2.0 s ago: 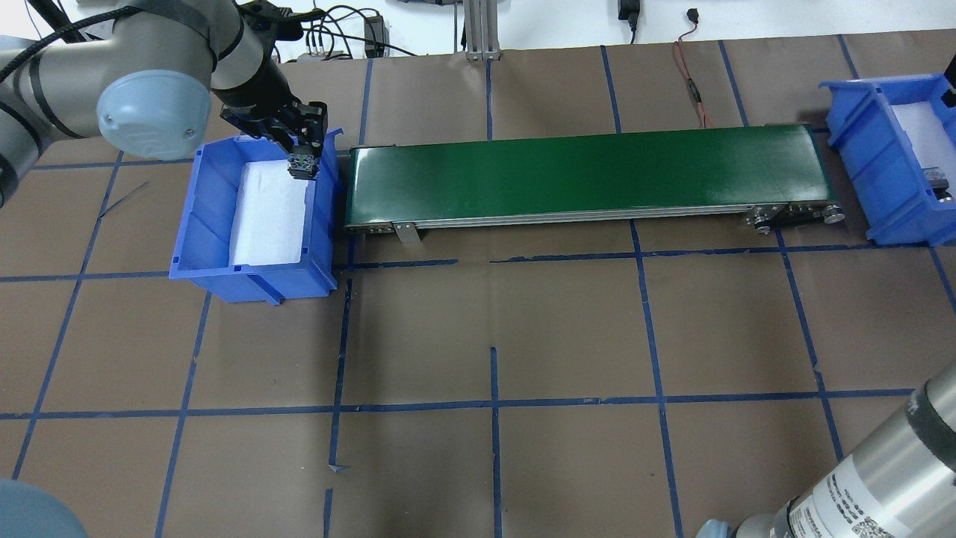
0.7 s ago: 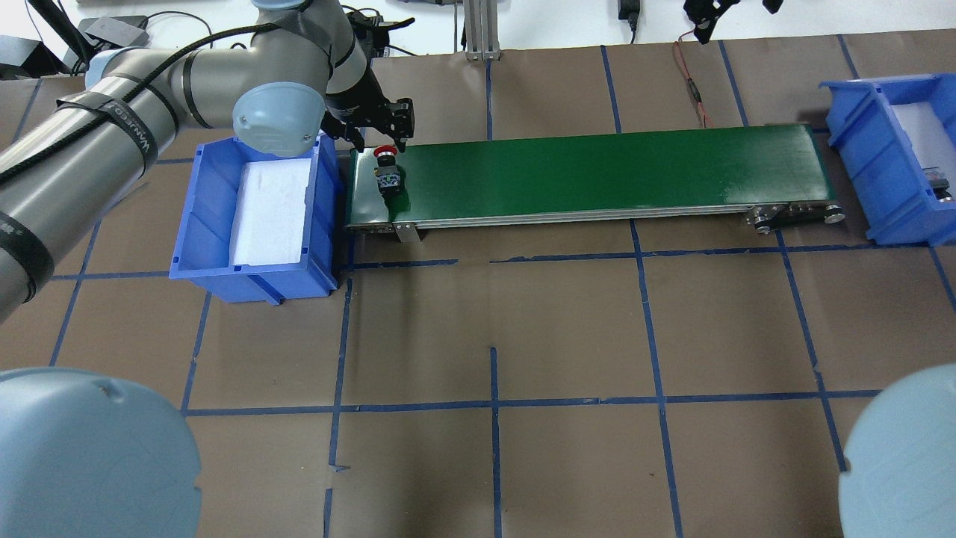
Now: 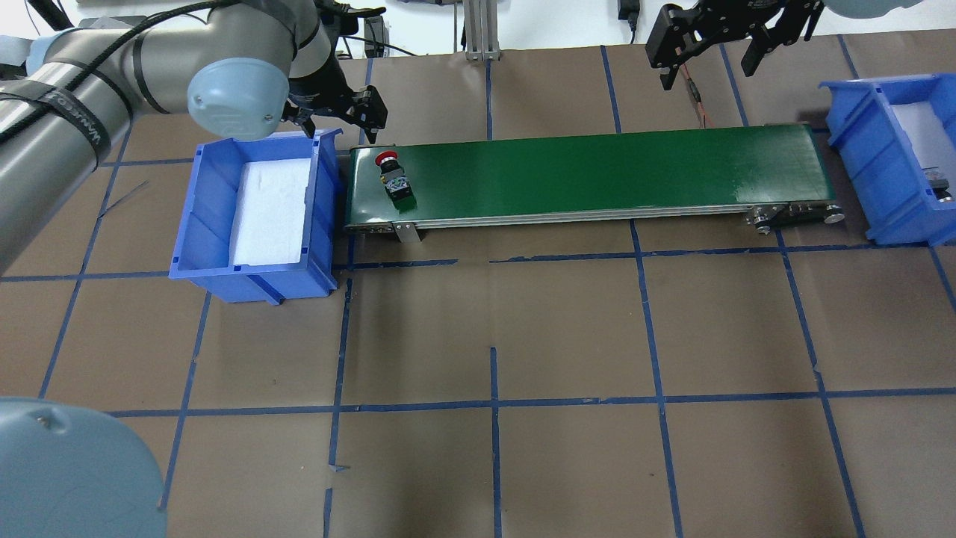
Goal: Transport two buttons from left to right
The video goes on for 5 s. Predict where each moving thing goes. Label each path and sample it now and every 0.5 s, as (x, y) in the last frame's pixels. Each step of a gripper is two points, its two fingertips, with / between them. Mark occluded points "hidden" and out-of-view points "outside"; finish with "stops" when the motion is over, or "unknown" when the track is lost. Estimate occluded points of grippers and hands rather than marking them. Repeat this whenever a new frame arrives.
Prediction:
red-capped black push button: (394, 176) (402, 175) (409, 175) (417, 174) (425, 173) (433, 173) (442, 172) (449, 172) (457, 172) (465, 171) (473, 170)
robot's left gripper: (315, 133)/(371, 137) (252, 141)/(310, 151) (241, 140)/(299, 152) (230, 134)/(292, 146) (206, 150)/(274, 159) (191, 161)/(264, 166) (188, 162)/(263, 167) (187, 163)/(262, 168) (187, 164)/(262, 169) stops
robot's right gripper: (669, 83)/(744, 71) (675, 92)/(751, 84) (678, 94)/(753, 87) (676, 99)/(752, 91) (675, 109)/(750, 103) stops

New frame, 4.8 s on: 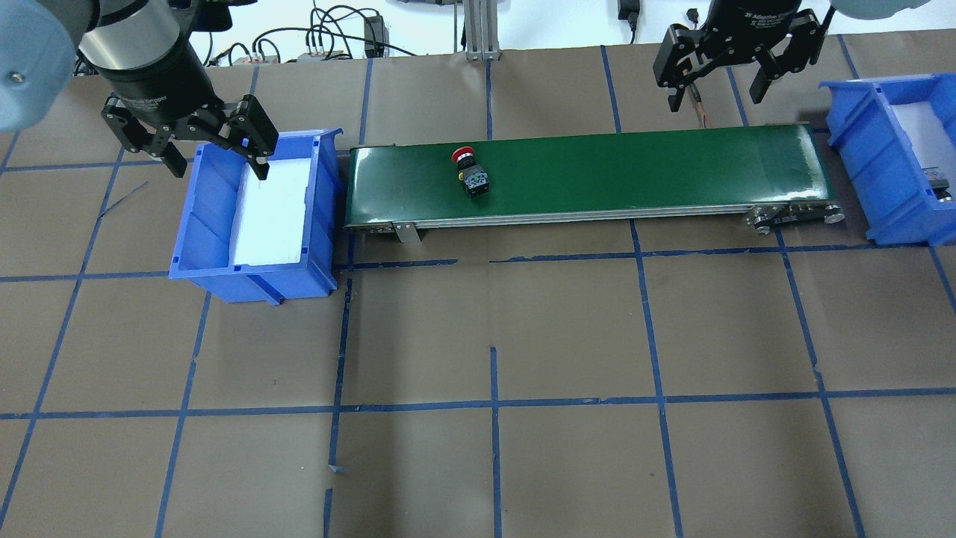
red-capped black push button: (471, 170) (479, 170) (487, 170) (496, 170) (505, 169) (513, 169) (521, 167) (530, 167) (539, 167) (556, 164) (614, 143)
robot's right gripper: (677, 106)/(752, 99) (677, 108)/(752, 101) (677, 108)/(753, 101) (677, 108)/(752, 101) (670, 110)/(745, 104) (628, 115)/(694, 114) (559, 154)/(615, 150) (535, 166)/(586, 157) (532, 174)/(579, 163) (536, 180)/(581, 170) (551, 178)/(572, 173)

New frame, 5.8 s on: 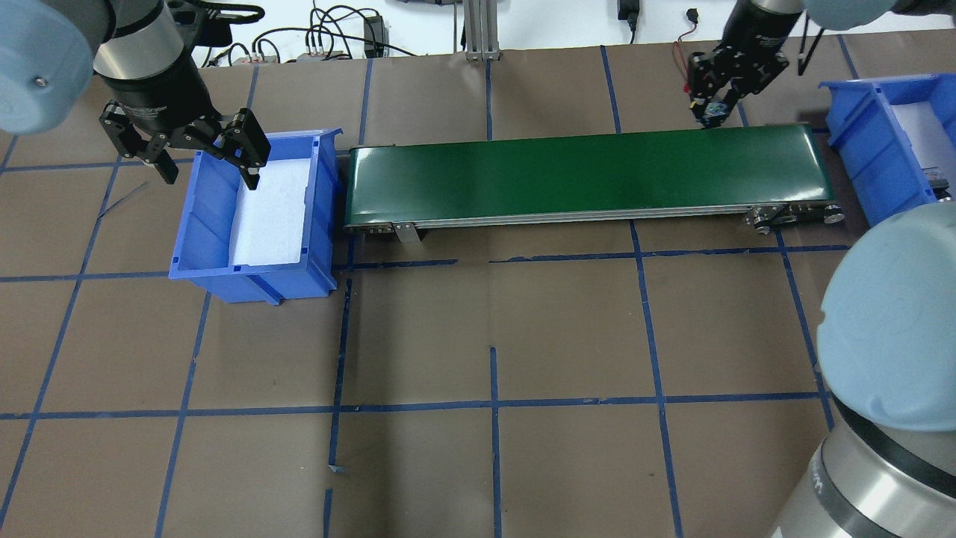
red-capped black push button: (711, 108) (856, 103) (908, 91) (943, 83) (949, 94) (937, 109) (919, 119) (916, 124) (913, 129) stops
robot's left gripper: (178, 179)/(253, 184) (179, 179)/(254, 184) (181, 178)/(255, 183) (179, 175)/(254, 181) (173, 174)/(250, 180) (178, 176)/(254, 181) (182, 172)/(256, 178) (181, 171)/(255, 176) (182, 172)/(256, 177) (186, 167)/(259, 172) (199, 150)/(271, 153)
robot's right gripper: (706, 115)/(729, 114) (861, 120)/(888, 119) (932, 112)/outside (936, 95)/outside (955, 110)/outside (934, 123)/outside (917, 131)/(940, 128) (911, 139)/(933, 136) (910, 138)/(936, 134) (914, 124)/(946, 120) (902, 58)/(943, 46)

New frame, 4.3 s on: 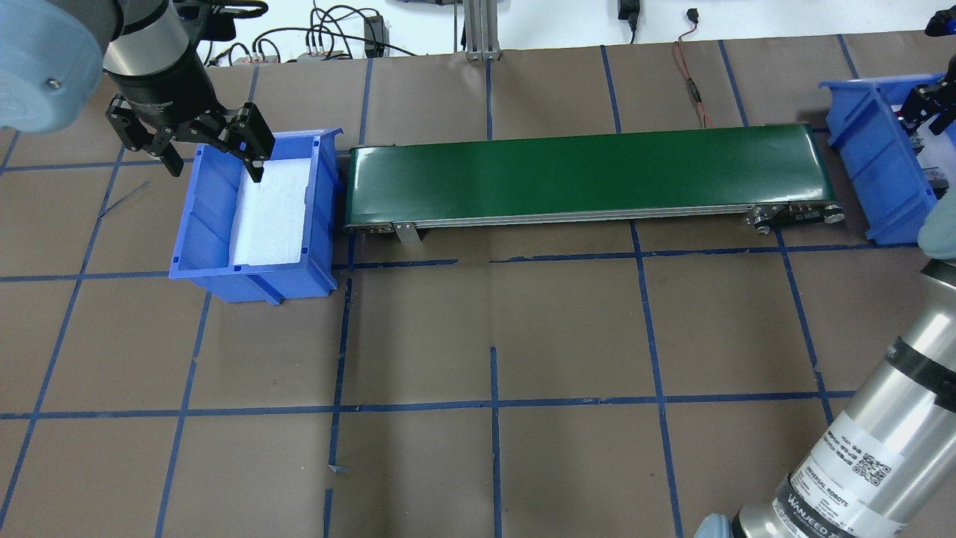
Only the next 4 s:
robot's left gripper: (183, 171)/(257, 176) (189, 159)/(262, 164) (212, 139)/(281, 141) (228, 135)/(294, 137) (223, 133)/(291, 135) (209, 152)/(280, 153) (200, 166)/(273, 167) stops
robot's right gripper: (910, 136)/(939, 132) (923, 92)/outside (835, 23)/outside (701, 25)/outside (670, 99)/(726, 64) (701, 160)/(776, 138) (706, 171)/(783, 154) stops

